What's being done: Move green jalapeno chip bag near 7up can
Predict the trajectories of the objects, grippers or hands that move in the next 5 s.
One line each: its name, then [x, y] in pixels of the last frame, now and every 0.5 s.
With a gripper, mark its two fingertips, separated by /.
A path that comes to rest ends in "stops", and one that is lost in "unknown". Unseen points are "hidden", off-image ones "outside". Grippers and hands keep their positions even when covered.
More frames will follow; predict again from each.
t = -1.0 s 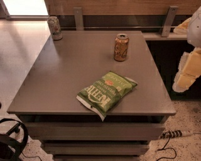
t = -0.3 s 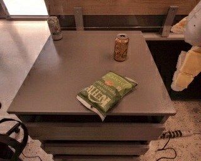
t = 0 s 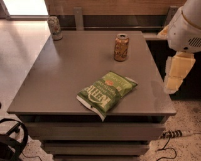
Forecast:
green jalapeno chip bag: [106, 93] [106, 93] [106, 93] [106, 93] [106, 93] [106, 92] [105, 91] [105, 90] [105, 89] [103, 80] [98, 65]
robot gripper with yellow fingers: [169, 92]/[159, 36] [156, 102]/[142, 53] [142, 110]/[126, 66] [131, 111]/[116, 69] [123, 108]/[109, 67] [118, 105]/[106, 69] [115, 102]/[105, 75] [114, 99]/[105, 76] [113, 97]/[106, 78] [111, 85]/[105, 70] [106, 70]/[99, 57]

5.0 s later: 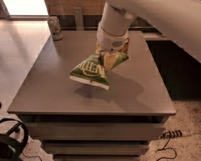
green jalapeno chip bag: [98, 65] [91, 52] [87, 40] [89, 32] [86, 26] [78, 28] [75, 30] [74, 31] [73, 33] stops
robot gripper with yellow fingers: [106, 70]/[99, 57] [100, 57]/[92, 43] [95, 44]/[88, 31] [96, 37]/[89, 24] [94, 31]/[87, 18] [86, 31]/[80, 20] [82, 32]/[77, 22] [80, 33]/[76, 23] [80, 35]/[75, 25] stops

